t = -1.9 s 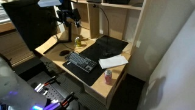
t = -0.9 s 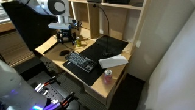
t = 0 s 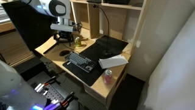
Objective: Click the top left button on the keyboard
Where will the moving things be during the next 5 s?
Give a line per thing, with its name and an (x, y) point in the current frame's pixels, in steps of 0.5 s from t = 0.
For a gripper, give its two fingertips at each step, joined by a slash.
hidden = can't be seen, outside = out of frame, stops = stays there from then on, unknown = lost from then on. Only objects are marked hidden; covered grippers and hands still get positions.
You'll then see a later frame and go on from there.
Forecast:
gripper: (70, 46)/(59, 45) (71, 42)/(61, 42) (66, 35)/(56, 34) (72, 38)/(64, 37) (75, 44)/(67, 43) (74, 48)/(66, 47) (74, 50)/(66, 48) (73, 50)/(65, 48) stops

